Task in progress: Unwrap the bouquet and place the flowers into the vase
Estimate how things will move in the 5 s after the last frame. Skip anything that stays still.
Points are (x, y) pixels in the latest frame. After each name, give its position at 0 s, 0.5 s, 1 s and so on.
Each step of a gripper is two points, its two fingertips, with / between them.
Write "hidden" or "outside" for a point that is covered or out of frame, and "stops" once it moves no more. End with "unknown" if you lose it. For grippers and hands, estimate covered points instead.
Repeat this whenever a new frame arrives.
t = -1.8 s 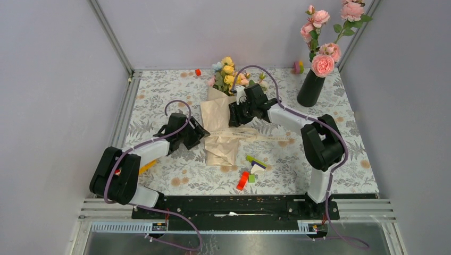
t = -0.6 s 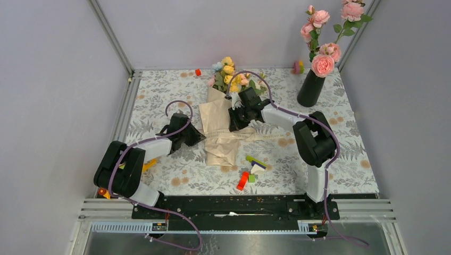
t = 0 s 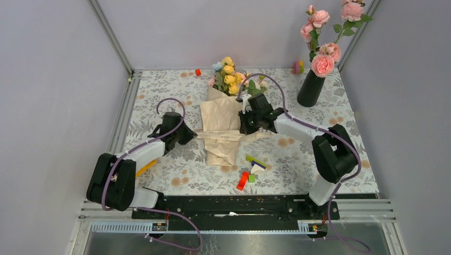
cream ribbon: (230, 135) (221, 132) (220, 133) (215, 136) (223, 137) (237, 138) (239, 139) (239, 140) (237, 141) (232, 141) (224, 140)
robot's left gripper: (196, 134)/(196, 134) (176, 132)/(176, 132) (163, 133)/(163, 133) (149, 141)/(158, 131) (174, 133)/(187, 125) (199, 141)/(211, 134) (200, 142)/(213, 135) (201, 142)/(210, 137) (203, 140)/(205, 139) (194, 132)/(194, 132) (175, 129)/(175, 129)
robot's right gripper: (241, 131)/(241, 131) (258, 127)/(258, 127) (274, 135)/(274, 135) (274, 139)/(281, 140) (248, 131)/(260, 128) (223, 130)/(233, 125) (222, 136)/(230, 130) (227, 133)/(229, 132) (226, 134)/(231, 131) (223, 137)/(231, 132) (228, 135)/(229, 135)

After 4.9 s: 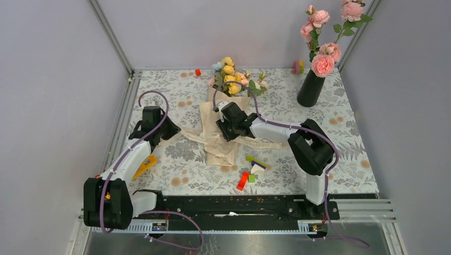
cream ribbon: (225, 140) (221, 138) (217, 136) (220, 136) (228, 137) (235, 138) (219, 139) (214, 139) stops
robot's left gripper: (180, 129)/(180, 129) (166, 131)/(167, 131) (153, 120)/(153, 119) (133, 121)/(133, 121) (120, 127)/(130, 121) (132, 123)/(153, 116) (196, 142)/(209, 135) (205, 150)/(217, 141) (209, 149)/(214, 144) (214, 145)/(215, 144) (235, 140)/(241, 140)
robot's right gripper: (225, 137)/(230, 134) (233, 137)/(233, 137) (253, 124)/(253, 124) (300, 129)/(300, 129) (323, 132)/(324, 132) (319, 128)/(335, 141) (288, 129)/(303, 138) (269, 136)/(282, 141) (268, 135)/(280, 139) stops

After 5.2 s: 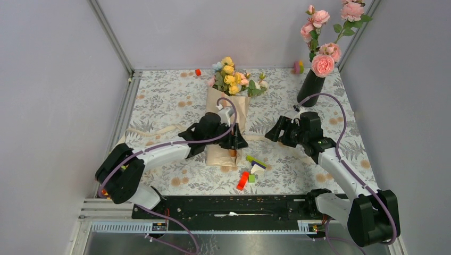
tan and orange wrapping paper: (225, 127) (226, 127) (226, 127) (229, 128) (235, 129) (241, 130) stops
green, purple and white brick stack: (256, 165) (259, 166) (257, 165) (257, 165) (258, 166) (259, 167) (259, 167) (259, 167) (260, 169) (261, 175) (261, 175)
robot's left gripper: (240, 143)/(248, 145) (245, 153)/(258, 160) (236, 134)/(251, 145) (209, 128)/(226, 129) (209, 131)/(225, 128) (211, 136)/(227, 132) (214, 138)/(229, 134) (216, 138)/(230, 133) (216, 143)/(230, 138) (217, 143)/(231, 138) (223, 136)/(240, 138)
robot's right gripper: (265, 135)/(277, 139) (269, 133)/(283, 137) (268, 126)/(284, 129) (238, 132)/(255, 128) (235, 131)/(241, 129) (266, 145)/(268, 145) (270, 145)/(284, 148) (241, 143)/(248, 143) (241, 149)/(247, 150) (261, 156)/(268, 157) (285, 149)/(294, 153)

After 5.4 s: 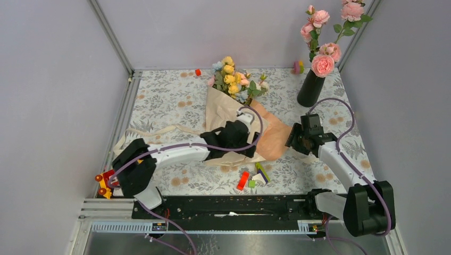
tan and orange wrapping paper: (243, 131) (243, 131) (243, 131) (242, 131) (240, 133) (231, 132) (222, 132) stops
robot's left gripper: (237, 141)/(255, 149) (238, 138)/(255, 148) (242, 137)/(248, 141) (236, 126)/(237, 126) (194, 125)/(195, 125) (165, 138)/(172, 136) (179, 121)/(199, 117) (207, 152)/(223, 150) (195, 159)/(212, 154) (184, 156)/(200, 148) (172, 160)/(188, 150)
robot's right gripper: (286, 144)/(296, 149) (284, 143)/(295, 148) (283, 142)/(294, 147) (276, 141)/(285, 144) (241, 146)/(248, 145) (236, 153)/(242, 153) (239, 158)/(245, 158) (240, 157)/(246, 157) (239, 156)/(245, 156) stops

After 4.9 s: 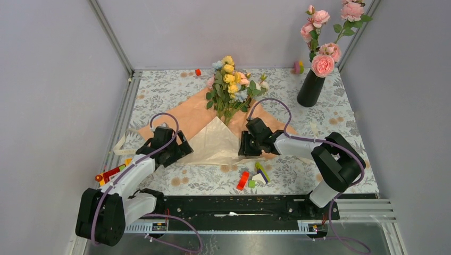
tan and orange wrapping paper: (220, 132) (220, 132) (220, 132) (220, 132) (220, 132) (220, 132) (220, 132) (220, 134) (219, 139) (217, 145) (216, 148)
robot's left gripper: (175, 160)/(192, 150) (168, 153)/(185, 142) (185, 127)/(199, 118) (191, 124)/(203, 113) (191, 124)/(203, 114) (190, 124)/(202, 113) (185, 123)/(198, 113) (192, 137)/(205, 128) (198, 155)/(212, 149) (199, 171)/(214, 165) (194, 175)/(209, 168)
robot's right gripper: (240, 154)/(246, 154) (242, 152)/(251, 152) (236, 129)/(248, 128) (227, 128)/(237, 127) (225, 128)/(232, 127) (224, 130)/(225, 130) (221, 133)/(221, 133) (221, 166)/(222, 164) (223, 168)/(231, 159) (228, 173)/(234, 170) (235, 179)/(241, 176)

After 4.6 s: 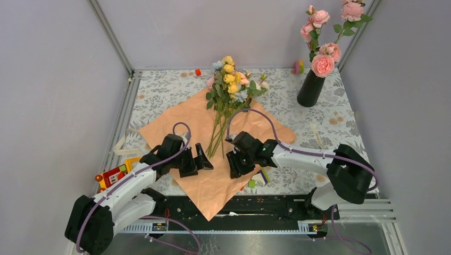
robot's left gripper: (198, 173)/(213, 167) (193, 174)/(208, 166) (187, 148)/(202, 138) (177, 150)/(191, 138) (181, 137)/(195, 126) (206, 131)/(219, 130) (210, 129)/(218, 129) (212, 130)/(216, 131) (213, 131)/(216, 132) (214, 132)/(215, 132) (214, 128)/(215, 128)
robot's right gripper: (231, 177)/(237, 174) (235, 179)/(242, 176) (238, 155)/(247, 153) (258, 154)/(268, 154) (262, 145)/(273, 146) (270, 132)/(281, 133) stops

